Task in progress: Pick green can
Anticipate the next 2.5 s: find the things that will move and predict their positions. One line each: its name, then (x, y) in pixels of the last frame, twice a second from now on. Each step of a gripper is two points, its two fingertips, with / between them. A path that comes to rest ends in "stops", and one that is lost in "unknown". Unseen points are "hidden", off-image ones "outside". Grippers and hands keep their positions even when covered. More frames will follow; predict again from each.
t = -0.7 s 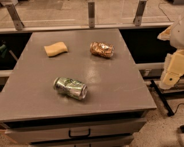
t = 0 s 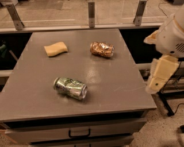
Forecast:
robot gripper: (149, 92)/(144, 41) (120, 98)/(116, 51) (91, 105)/(87, 60) (80, 108)/(79, 67) (70, 107)/(72, 73) (70, 97)/(72, 75)

